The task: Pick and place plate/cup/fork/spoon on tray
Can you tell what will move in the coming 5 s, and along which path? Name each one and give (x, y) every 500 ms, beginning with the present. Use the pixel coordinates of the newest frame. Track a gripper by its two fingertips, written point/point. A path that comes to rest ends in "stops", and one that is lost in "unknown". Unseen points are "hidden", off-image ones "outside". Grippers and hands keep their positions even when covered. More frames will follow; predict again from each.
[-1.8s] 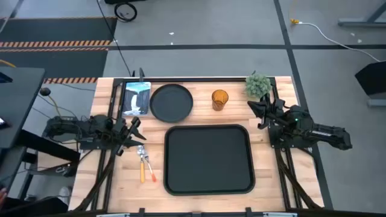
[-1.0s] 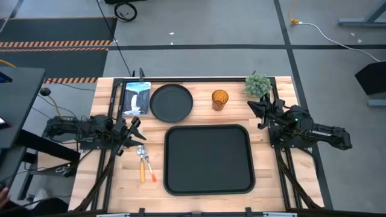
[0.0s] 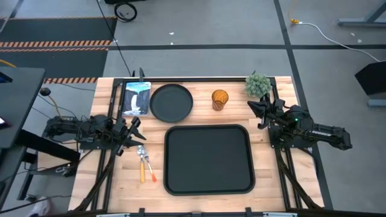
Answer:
robot's left gripper: (146, 140)/(143, 144) (146, 140)/(143, 144) (146, 140)/(143, 144) (142, 134)/(139, 138) (143, 133)/(140, 137) (149, 123)/(149, 127) (153, 117)/(154, 121) (159, 120)/(159, 123) (164, 110)/(166, 113) (176, 96)/(178, 100) (195, 92)/(198, 95)

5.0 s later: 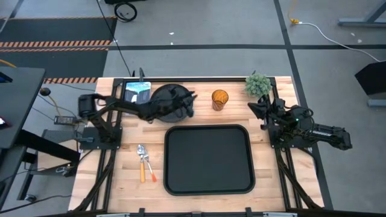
amber plastic cup: (220, 100) (220, 100) (220, 100) (220, 100) (218, 101) (217, 102) (222, 109) (228, 117) (232, 137) stops
robot's left gripper: (195, 92)/(198, 95) (211, 89)/(214, 93) (213, 88)/(219, 94) (211, 92)/(216, 97) (212, 94)/(215, 96) (213, 94)/(214, 95) (217, 95)/(217, 95) (226, 107)/(227, 107) (235, 127)/(235, 128) (231, 129)/(231, 130) (231, 129)/(231, 130)

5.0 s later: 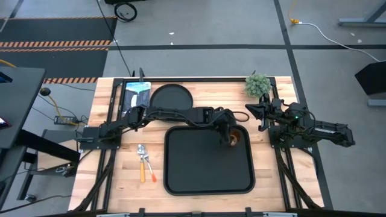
robot's left gripper: (231, 129)/(231, 130) (232, 125)/(233, 129) (232, 121)/(232, 125) (219, 141)/(219, 144) (227, 143)/(227, 144) (224, 140)/(224, 141) (210, 134)/(210, 135) (201, 134)/(201, 134) (195, 130)/(195, 130) (186, 122)/(187, 122) (170, 113)/(170, 113)

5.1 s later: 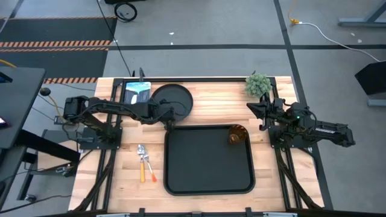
robot's left gripper: (166, 112)/(167, 112) (159, 104)/(159, 104) (157, 106)/(157, 106) (156, 102)/(156, 102) (157, 102)/(157, 102) (155, 99)/(157, 100) (155, 100)/(157, 101) (156, 102)/(159, 103) (156, 102)/(159, 104) (150, 99)/(156, 101) (147, 99)/(152, 100)

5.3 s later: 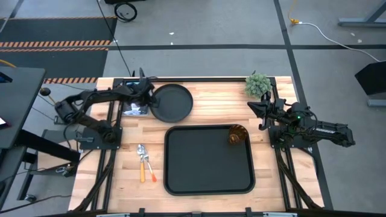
round black plate: (171, 103) (170, 104) (173, 104) (175, 102) (176, 100) (177, 98) (185, 119) (194, 139) (201, 150) (205, 153) (206, 155)
robot's left gripper: (147, 102)/(152, 103) (150, 103)/(152, 103) (154, 100)/(154, 100) (156, 95)/(157, 95) (158, 92)/(158, 92) (158, 90)/(159, 90) (170, 106)/(171, 106) (179, 122)/(180, 122) (190, 132)/(190, 132) (193, 133)/(194, 133) (195, 133)/(196, 134)

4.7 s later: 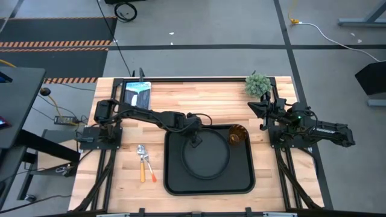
round black plate: (206, 154) (207, 156) (211, 160) (215, 163) (217, 164) stops
robot's left gripper: (194, 133)/(195, 133) (195, 135)/(196, 135) (199, 139)/(200, 139) (204, 143)/(205, 143) (205, 142)/(206, 144) (195, 139)/(196, 143) (192, 150)/(192, 153) (194, 151)/(193, 155) (192, 158)/(191, 162) (181, 155)/(182, 159) (161, 154)/(165, 155)
robot's right gripper: (249, 104)/(249, 104) (249, 104)/(249, 104) (249, 104)/(249, 104) (249, 104)/(249, 104) (249, 104)/(249, 104) (249, 105)/(249, 105) (247, 108)/(247, 108) (247, 107)/(247, 107) (248, 106)/(248, 106) (246, 107)/(246, 107) (246, 114)/(246, 114)

